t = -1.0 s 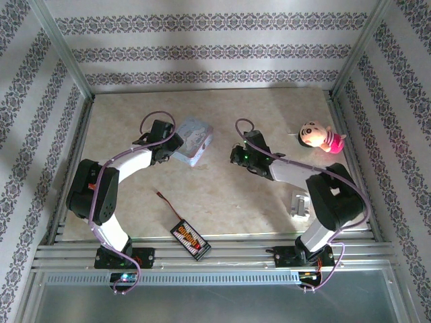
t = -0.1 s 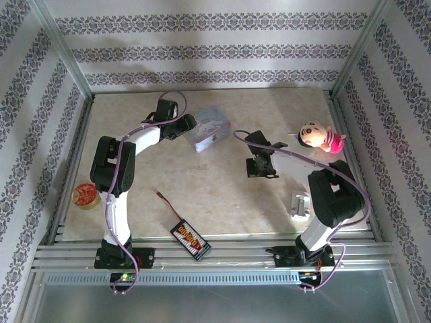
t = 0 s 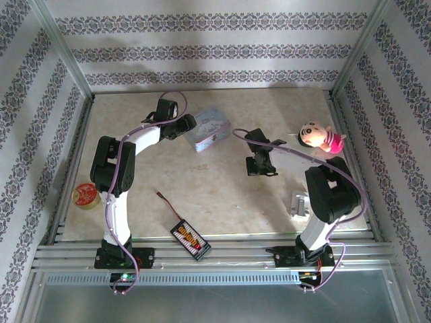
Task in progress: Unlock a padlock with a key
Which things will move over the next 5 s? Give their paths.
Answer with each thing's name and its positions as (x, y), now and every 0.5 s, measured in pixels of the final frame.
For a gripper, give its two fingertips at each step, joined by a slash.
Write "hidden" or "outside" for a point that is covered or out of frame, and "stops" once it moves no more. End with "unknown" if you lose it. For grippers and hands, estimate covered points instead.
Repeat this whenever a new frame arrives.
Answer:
light blue tin box with lock: (207, 129) (211, 125) (217, 123) stops
robot's left gripper: (183, 129)/(194, 123) (187, 120)/(196, 115) (196, 110)/(205, 101) (163, 121)/(176, 109) (125, 142)/(145, 131) (107, 161)/(132, 154) (122, 154)/(146, 153) (132, 155)/(155, 157) (129, 145)/(152, 146) stops
robot's right gripper: (257, 169)/(258, 169) (255, 158)/(256, 158) (254, 158)/(257, 158) (249, 160)/(258, 159) (253, 157)/(275, 158) (276, 157)/(300, 159) (288, 159)/(314, 161) (294, 157)/(320, 160) (288, 158)/(313, 160) (284, 154)/(307, 156) (281, 144)/(304, 145)

